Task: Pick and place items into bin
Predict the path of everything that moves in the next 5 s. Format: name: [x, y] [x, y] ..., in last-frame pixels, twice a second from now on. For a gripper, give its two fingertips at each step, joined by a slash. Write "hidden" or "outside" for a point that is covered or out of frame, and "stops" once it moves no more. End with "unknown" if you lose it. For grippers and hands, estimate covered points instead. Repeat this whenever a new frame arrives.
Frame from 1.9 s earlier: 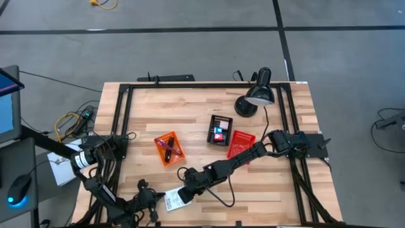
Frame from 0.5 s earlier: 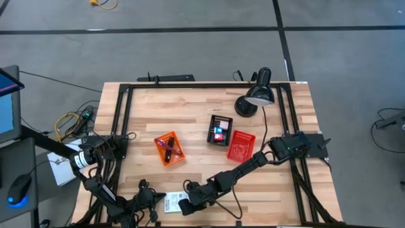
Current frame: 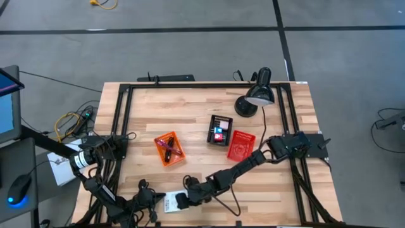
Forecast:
white notepad: [177, 201] [176, 201] [186, 184] [209, 161] [234, 144] [243, 141] [244, 144] stops
robot's left gripper: [165, 195]/[165, 195] [166, 195]/[166, 195] [161, 198]/[161, 198] [162, 199]/[162, 199] [163, 197]/[163, 197] [164, 197]/[164, 197] [164, 197]/[164, 197] [164, 197]/[164, 197] [166, 194]/[166, 194] [150, 178]/[150, 178] [141, 142]/[141, 142]
robot's right gripper: [177, 204]/[184, 202] [177, 204]/[180, 202] [178, 200]/[179, 199] [228, 154]/[230, 153] [238, 149]/[240, 147] [249, 146]/[250, 144] [250, 145]/[252, 142] [248, 149]/[252, 143] [234, 155]/[238, 149] [230, 165]/[233, 157] [263, 150]/[264, 140]

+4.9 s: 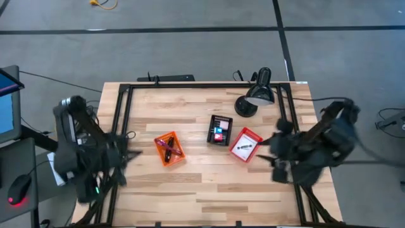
robot's left gripper: [144, 154]/[144, 154] [141, 132]/[141, 132] [141, 152]/[141, 152] [143, 134]/[143, 134] [150, 141]/[150, 141] [145, 134]/[145, 134] [153, 146]/[153, 146] stops
robot's right gripper: [255, 154]/[257, 144] [261, 152]/[262, 143] [261, 157]/[259, 148] [267, 149]/[264, 140] [257, 151]/[255, 144] [261, 148]/[258, 141] [257, 152]/[255, 145] stops

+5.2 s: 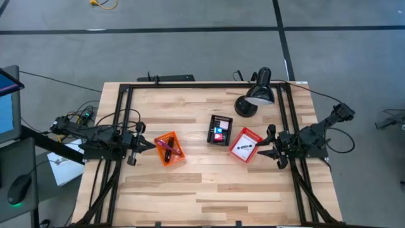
black computer mouse: [19, 189] [19, 189] [19, 189] [19, 189] [19, 189] [19, 189] [19, 189] [20, 189] [11, 192] [14, 191] [14, 192]

